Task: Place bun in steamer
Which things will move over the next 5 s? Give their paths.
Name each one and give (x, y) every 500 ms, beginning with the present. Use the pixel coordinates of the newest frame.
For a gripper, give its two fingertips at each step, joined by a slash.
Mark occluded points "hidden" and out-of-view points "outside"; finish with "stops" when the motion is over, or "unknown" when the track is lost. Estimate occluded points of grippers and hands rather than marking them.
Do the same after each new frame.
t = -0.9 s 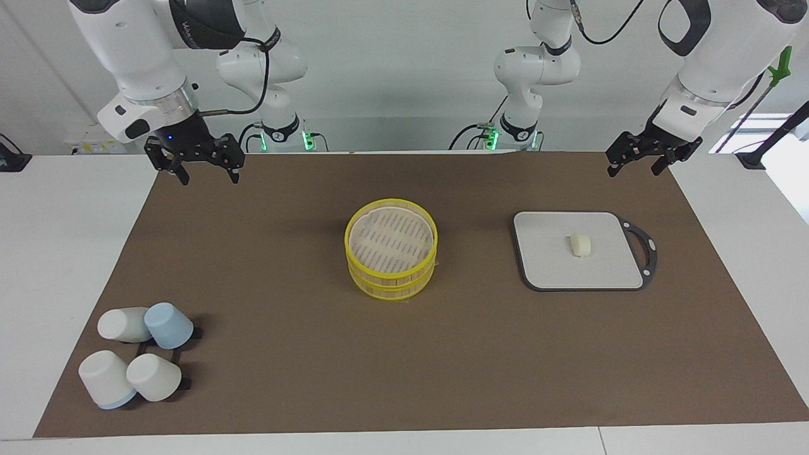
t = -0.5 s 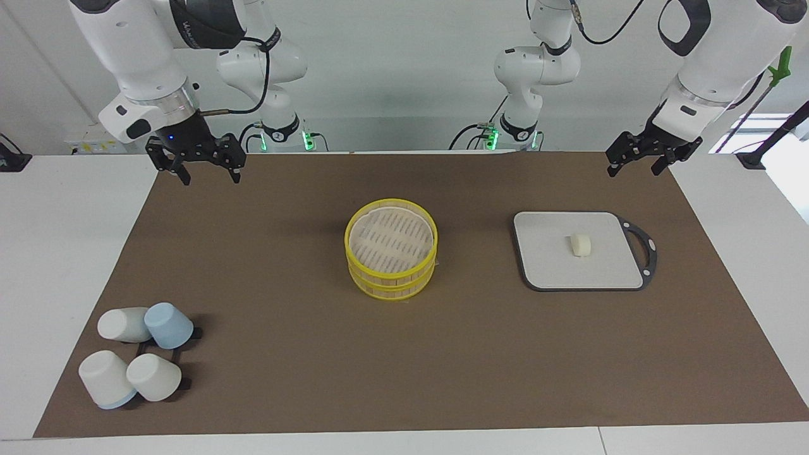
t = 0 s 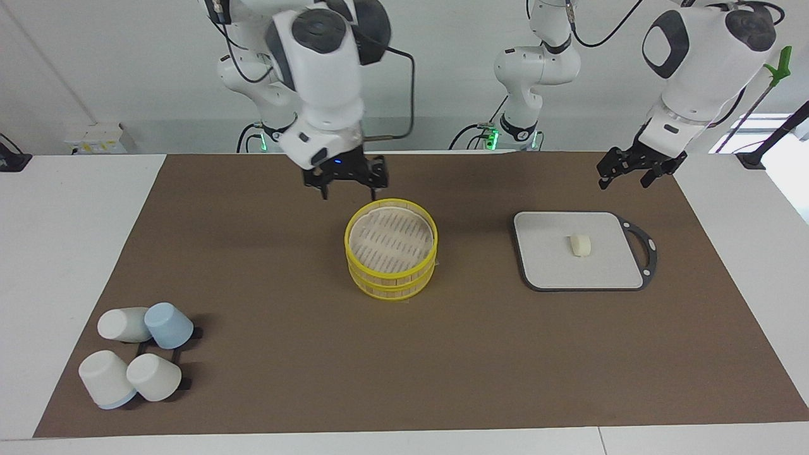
yellow-rimmed steamer lid: (391, 241) (391, 241) (391, 241) (391, 241) (327, 233) (227, 228) (185, 231) (176, 233) (230, 231) (327, 228) (377, 234)
small white bun: (580, 245) (580, 245) (580, 245) (579, 246) (580, 246) (493, 241) (426, 246) (404, 254) (403, 255) (403, 255) hidden
robot's left gripper: (604, 187)/(643, 185) (569, 219)/(602, 219) (561, 235)/(594, 236) (569, 243)/(586, 243) (581, 240)/(593, 240) (481, 242)/(494, 239) (400, 242)/(413, 241) (394, 254)/(409, 252) (392, 252)/(425, 246) (518, 221)/(555, 212) (608, 193)/(646, 188)
robot's right gripper: (329, 198)/(373, 199) (423, 227)/(460, 229) (422, 229)/(454, 229) (430, 231)/(436, 231) (392, 223)/(396, 223) (275, 214)/(280, 213) (223, 216)/(227, 215) (226, 215)/(231, 214) (238, 217)/(242, 216) (370, 219)/(374, 218) (431, 226)/(435, 226)

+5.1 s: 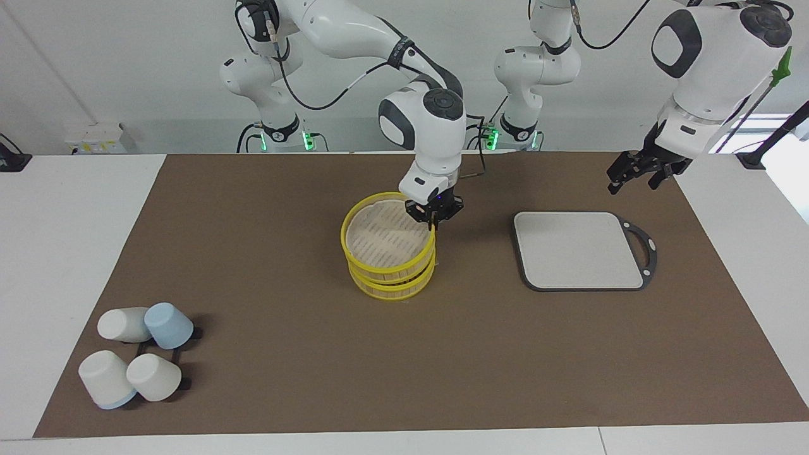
robot's right gripper: (430, 230)/(434, 229) (431, 236)/(435, 235) (435, 236)/(439, 235) (432, 237)/(435, 236) (432, 240)/(435, 239) (432, 240)/(436, 240) (425, 241)/(443, 238) (386, 233)/(424, 232) (264, 215)/(308, 219) (184, 160)/(230, 159) (186, 168)/(232, 166)

